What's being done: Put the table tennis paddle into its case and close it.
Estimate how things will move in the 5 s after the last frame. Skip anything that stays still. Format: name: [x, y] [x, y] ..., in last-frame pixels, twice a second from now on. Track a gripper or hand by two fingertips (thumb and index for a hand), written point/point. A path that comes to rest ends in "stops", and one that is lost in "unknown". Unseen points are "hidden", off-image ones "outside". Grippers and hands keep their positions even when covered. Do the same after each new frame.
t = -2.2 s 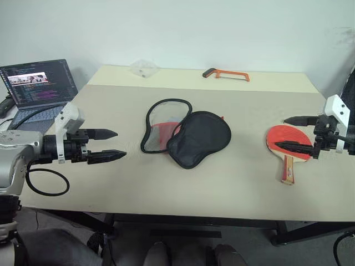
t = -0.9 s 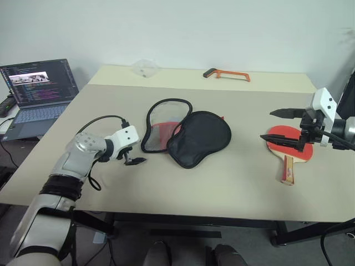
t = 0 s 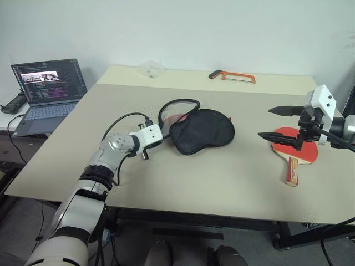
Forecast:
red and black paddle case: [194, 127] [195, 128] [191, 129] [202, 127] [213, 126] [222, 125] [219, 125] [212, 128] [199, 133] [198, 131] [197, 126]
red table tennis paddle: [294, 151] [294, 151] [293, 151] [292, 151] [292, 150] [291, 150] stops
blue and white plush keychain: [178, 123] [179, 124] [176, 124] hidden hidden hidden hidden [193, 130] [186, 128] [185, 127] hidden
left gripper: [171, 135]/[166, 129] [169, 135]/[166, 131] [163, 135]/[161, 130] [177, 136]/[176, 131] [192, 137]/[190, 132] [205, 134]/[204, 129] [203, 132]/[201, 128] [187, 135]/[184, 128] [151, 146]/[146, 133] [142, 149]/[136, 135] [139, 148]/[133, 134]
right gripper: [257, 134]/[268, 111] [257, 133]/[268, 110] [257, 133]/[267, 110] [253, 132]/[263, 109] [250, 131]/[260, 108] [245, 131]/[255, 108] [242, 131]/[251, 108] [231, 141]/[241, 119] [211, 165]/[221, 144] [192, 166]/[205, 151] [203, 151]/[212, 142]

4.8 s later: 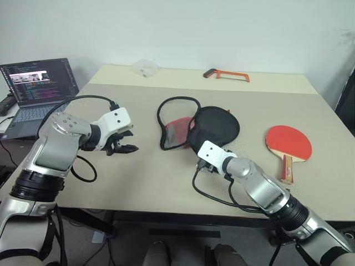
red and black paddle case: [199, 126] [194, 125] [206, 126] [223, 130] [227, 125] [231, 125] [229, 125] [229, 125] [229, 125] [228, 125] [225, 124]
red table tennis paddle: [288, 149] [288, 149] [288, 149] [288, 149] [286, 149] [289, 150] [288, 149] [288, 149] [288, 140] [287, 131] [245, 107]
blue and white plush keychain: hidden hidden [195, 129] [204, 129] [202, 129] [205, 129] [204, 129] [204, 129] [203, 128] [202, 128] [199, 128]
left gripper: [139, 149]/[134, 135] [139, 147]/[133, 133] [139, 146]/[133, 132] [141, 145]/[136, 131] [144, 145]/[139, 131] [145, 146]/[140, 132] [151, 144]/[148, 128] [159, 151]/[156, 136] stops
right gripper: [196, 155]/[208, 144] [212, 144]/[217, 139] [237, 150]/[240, 144] [248, 157]/[250, 152] [244, 154]/[247, 148] [247, 155]/[254, 137] [261, 139]/[268, 131] [279, 157]/[286, 140] [280, 150]/[288, 139] [281, 144]/[290, 139] [245, 121]/[252, 116]

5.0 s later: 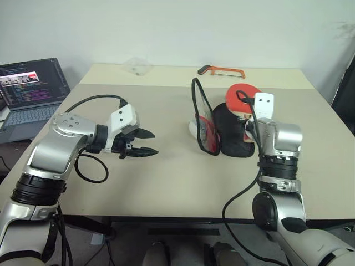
red and black paddle case: [225, 124] [226, 124] [225, 124] [228, 125] [225, 122] [237, 126] [236, 126] [236, 127] [234, 127] [229, 126] [227, 125]
red table tennis paddle: [245, 107] [239, 114] [237, 121] [239, 126] [236, 125] [242, 125] [239, 125] [236, 124] [234, 125] [229, 124] [226, 124]
blue and white plush keychain: [199, 128] [200, 128] [200, 128] [203, 128] [200, 127] [211, 131] [209, 131] [206, 131] [204, 131] [200, 130] [199, 130]
left gripper: [159, 152]/[156, 136] [159, 153]/[156, 137] [159, 154]/[156, 138] [161, 148]/[157, 134] [185, 142]/[184, 137] [220, 136]/[219, 133] [201, 138]/[200, 135] [182, 140]/[181, 137] [168, 157]/[167, 155] [166, 158]/[166, 156] [166, 161]/[166, 159]
right gripper: [245, 121]/[252, 116] [237, 127]/[245, 120] [233, 134]/[242, 122] [238, 116]/[245, 96] [248, 156]/[260, 135] [245, 152]/[258, 130] [251, 142]/[258, 130] [257, 132]/[258, 130] [249, 147]/[248, 140] [234, 146]/[231, 137] [235, 146]/[234, 142]

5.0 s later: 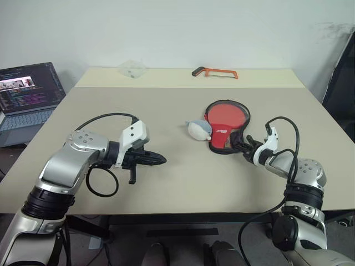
red and black paddle case: [227, 125] [218, 145] [216, 164] [214, 175] [216, 173] [217, 173] [217, 176] [217, 177] [217, 177] [215, 177] [213, 177]
red table tennis paddle: [226, 124] [216, 141] [214, 159] [212, 169] [215, 168] [216, 168] [217, 171] [216, 172] [216, 172] [215, 172] [212, 173]
blue and white plush keychain: [199, 130] [185, 137] [181, 143] [180, 147] [181, 145] [182, 145] [184, 147] [185, 148] [187, 146] [185, 141] [182, 134]
left gripper: [166, 161]/[166, 159] [165, 162]/[165, 160] [164, 161]/[163, 159] [163, 161]/[162, 159] [164, 159]/[163, 156] [169, 148]/[168, 146] [179, 147]/[177, 142] [187, 151]/[184, 140] [190, 156]/[188, 140] [189, 151]/[187, 137] [186, 143]/[182, 130]
right gripper: [235, 146]/[234, 142] [221, 170]/[222, 166] [221, 196]/[222, 192] [219, 208]/[220, 204] [229, 187]/[233, 181] [211, 148]/[225, 134] [203, 158]/[216, 145] [200, 161]/[212, 149] [199, 161]/[211, 149] [197, 164]/[208, 151] [192, 167]/[203, 156]

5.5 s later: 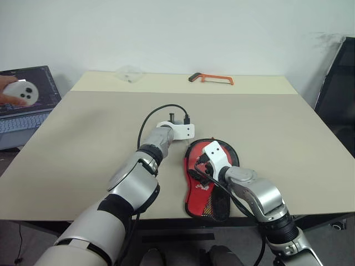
red and black paddle case: [211, 177] [212, 180] [213, 182] [213, 182] [211, 181] [214, 180] [219, 180] [219, 180] [217, 180] [217, 180] [221, 180]
red table tennis paddle: [210, 173] [211, 175] [212, 176] [212, 177] [210, 176] [213, 175] [219, 175] [218, 175] [216, 175] [216, 175] [220, 175]
blue and white plush keychain: [179, 127] [197, 119] [214, 120] [225, 127] [217, 129] [216, 130] [221, 129] [220, 128] [216, 129] [220, 128] [231, 125]
white handheld controller: [21, 94] [49, 96] [63, 111] [58, 142] [17, 139] hidden hidden hidden hidden hidden hidden
left gripper: [183, 134]/[177, 124] [201, 124]/[194, 113] [216, 125]/[210, 113] [225, 132]/[221, 119] [216, 134]/[212, 120] [206, 140]/[201, 120] [201, 136]/[195, 121] [226, 165]/[216, 147] [221, 168]/[206, 153] [221, 169]/[206, 154] [228, 171]/[213, 155]
right gripper: [187, 171]/[199, 160] [188, 174]/[199, 161] [189, 174]/[200, 162] [189, 174]/[200, 161] [187, 173]/[198, 160] [196, 174]/[210, 159] [224, 172]/[234, 155] [224, 104]/[241, 100] [205, 124]/[216, 121] [210, 133]/[218, 126] [225, 128]/[231, 123]
human hand: [26, 103]/[17, 79] [56, 108]/[55, 84] [70, 124]/[75, 100] [62, 156]/[76, 128] [20, 156]/[35, 119] outside outside outside outside outside outside

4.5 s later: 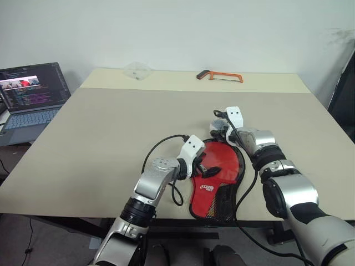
red and black paddle case: [217, 180] [221, 180] [228, 180] [229, 183] [229, 184] [225, 184] [224, 184] [223, 184] [222, 184] stops
red table tennis paddle: [216, 175] [220, 175] [227, 175] [229, 178] [229, 179] [226, 179] [224, 179] [223, 179] [222, 179] stops
blue and white plush keychain: [220, 128] [231, 125] [247, 131] [261, 145] [264, 139] [242, 135] [238, 134] [235, 133] [237, 131] [235, 130] [231, 129]
left gripper: [221, 169]/[206, 154] [228, 171]/[213, 155] [232, 173]/[217, 156] [233, 174]/[219, 157] [232, 173]/[218, 157] [229, 173]/[215, 157] [230, 173]/[217, 156] [222, 176]/[211, 158] [211, 179]/[203, 159] [198, 185]/[192, 162] [191, 185]/[184, 164]
right gripper: [210, 133]/[218, 126] [225, 128]/[231, 123] [243, 137]/[248, 128] [258, 152]/[264, 141] [256, 145]/[270, 134] [259, 132]/[278, 124] [246, 127]/[254, 128] [242, 126]/[248, 126] [244, 130]/[247, 129] [246, 142]/[248, 140] [241, 154]/[243, 153]

